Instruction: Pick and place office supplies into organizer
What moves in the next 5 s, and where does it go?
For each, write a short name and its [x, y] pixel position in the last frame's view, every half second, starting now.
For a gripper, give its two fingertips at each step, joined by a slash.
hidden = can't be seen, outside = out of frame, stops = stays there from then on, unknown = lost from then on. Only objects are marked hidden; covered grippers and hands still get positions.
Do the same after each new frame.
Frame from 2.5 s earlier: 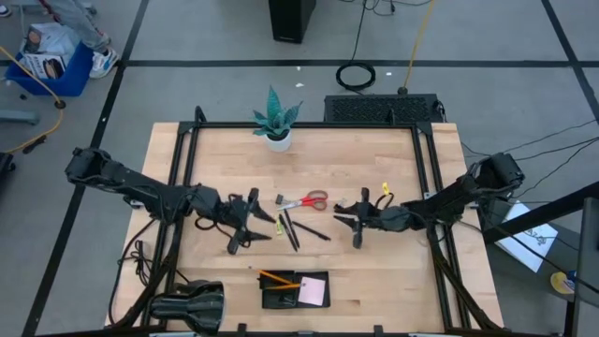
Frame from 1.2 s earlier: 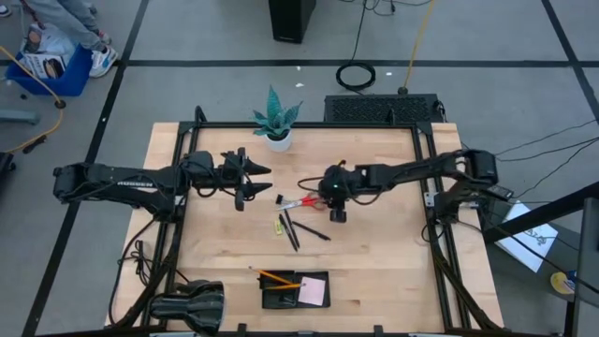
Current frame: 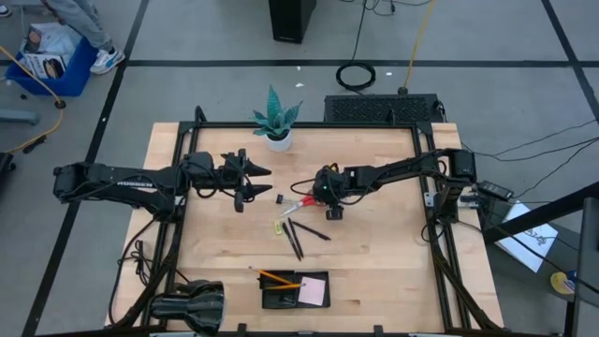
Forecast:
robot's left gripper: [272, 173]/[272, 186] [272, 174]/[272, 186] [272, 174]/[273, 187] [272, 174]/[273, 186] [272, 174]/[273, 187] [272, 174]/[273, 187] [272, 176]/[272, 190] [273, 178]/[272, 191] [273, 177]/[272, 191] [271, 177]/[271, 191] [254, 171]/[254, 185]

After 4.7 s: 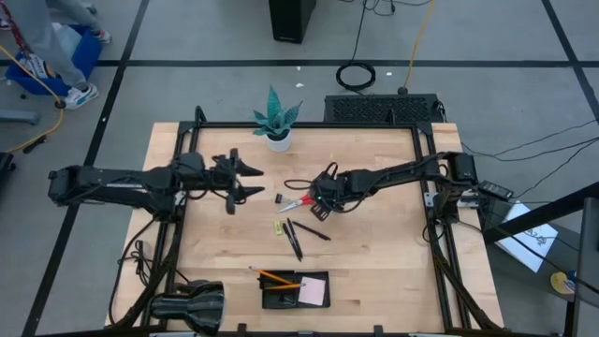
red-handled scissors: [306, 199] [306, 199] [307, 200] [308, 201] [305, 204] [306, 193] [302, 197] [295, 211] [289, 227] [285, 244] [282, 257]
robot's left gripper: [264, 174]/[264, 188] [254, 170]/[254, 184] [254, 172]/[254, 187] [254, 173]/[254, 187] [254, 173]/[254, 187] [254, 173]/[254, 186] [255, 175]/[254, 188] [253, 169]/[255, 181] [253, 168]/[255, 179] [252, 171]/[254, 183] [252, 173]/[255, 185]
robot's right gripper: [322, 199]/[329, 192] [319, 201]/[326, 194] [322, 202]/[328, 196] [324, 202]/[326, 199] [320, 200]/[321, 198] [321, 185]/[322, 184] [313, 178]/[314, 177] [303, 193]/[304, 192] [298, 223]/[298, 222] [288, 236]/[288, 235] [283, 246]/[283, 246]

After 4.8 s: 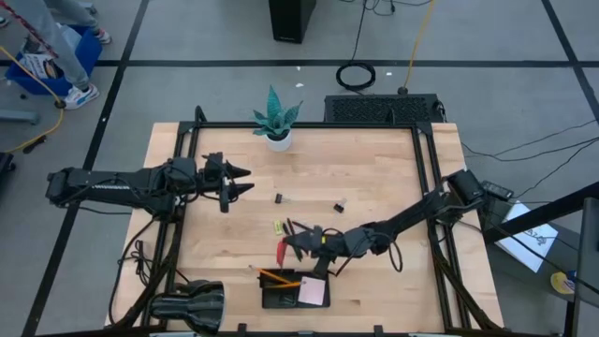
red-handled scissors: [282, 255] [283, 262] [283, 265] [281, 260] [279, 258] [264, 265] stops
robot's left gripper: [252, 173]/[255, 184] [252, 173]/[255, 185] [252, 173]/[255, 185] [252, 174]/[254, 185] [252, 174]/[254, 186] [252, 174]/[254, 186] [254, 176]/[257, 187] [265, 181]/[268, 192] [270, 180]/[273, 190] [266, 184]/[269, 196] [270, 184]/[272, 197]
robot's right gripper: [283, 239]/[283, 239] [283, 250]/[283, 250] [284, 253]/[283, 253] [282, 243]/[283, 241] [287, 255]/[285, 253] [289, 223]/[290, 217] [309, 199]/[315, 189] [334, 209]/[339, 198] [345, 205]/[351, 195] [353, 209]/[357, 198] [356, 223]/[355, 211]

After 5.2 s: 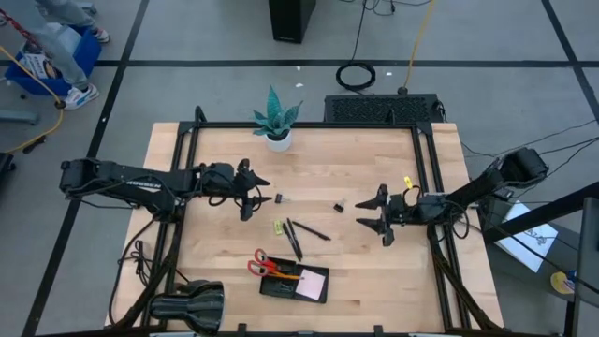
robot's left gripper: [271, 185]/[272, 198] [268, 186]/[269, 200] [272, 194]/[271, 207] [275, 191]/[273, 203] [279, 192]/[277, 204] [277, 190]/[275, 202] [279, 193]/[277, 205] [280, 197]/[278, 206] [281, 197]/[280, 205] [285, 196]/[284, 203] [288, 198]/[286, 205]

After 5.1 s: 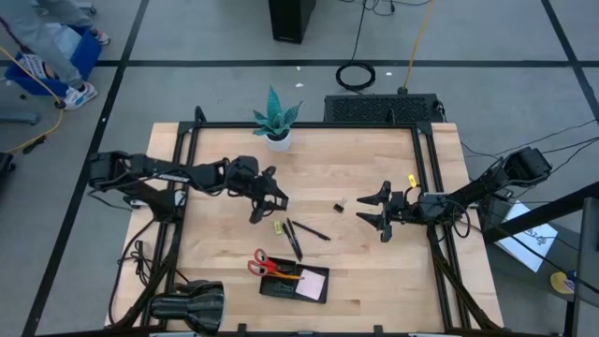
black binder clip: [285, 203] [288, 214] [288, 228] [288, 242] [288, 243] stops
robot's left gripper: [288, 201]/[286, 209] [291, 212]/[289, 221] [293, 223]/[290, 232] [292, 239]/[288, 248] [292, 241]/[287, 252] stops
robot's right gripper: [357, 214]/[358, 201] [357, 214]/[358, 201] [357, 214]/[358, 201] [357, 213]/[358, 201] [357, 213]/[358, 201] [363, 206]/[360, 197] [336, 243]/[334, 227] [317, 250]/[316, 237] [302, 256]/[300, 244] [294, 257]/[292, 246] [293, 252]/[293, 249]

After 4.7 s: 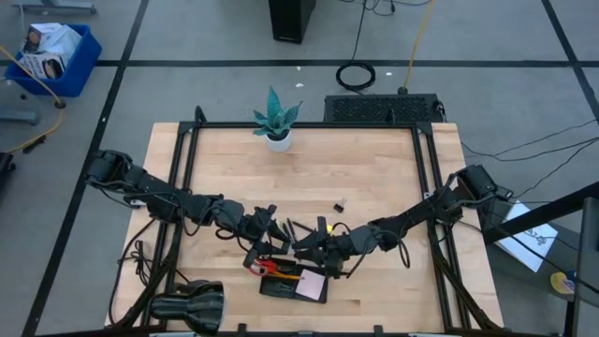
black binder clip: [288, 247] [288, 247] [288, 246] [289, 245] [294, 248] [300, 259] [293, 274] [287, 286] [278, 294] [274, 297] [278, 291]
robot's left gripper: [291, 243]/[287, 253] [291, 243]/[287, 254] [291, 243]/[287, 253] [292, 240]/[286, 257] [288, 231]/[280, 254] [271, 192]/[274, 216] [269, 189]/[273, 212] [267, 185]/[271, 207] [260, 180]/[265, 203] stops
robot's right gripper: [294, 255]/[292, 247] [293, 251]/[293, 250] [294, 250]/[294, 249] [295, 249]/[295, 249] [301, 249]/[301, 248] [311, 260]/[311, 260] [306, 279]/[306, 279] [289, 289]/[289, 289] [278, 287]/[278, 287] [285, 297]/[285, 297] [277, 288]/[277, 287]

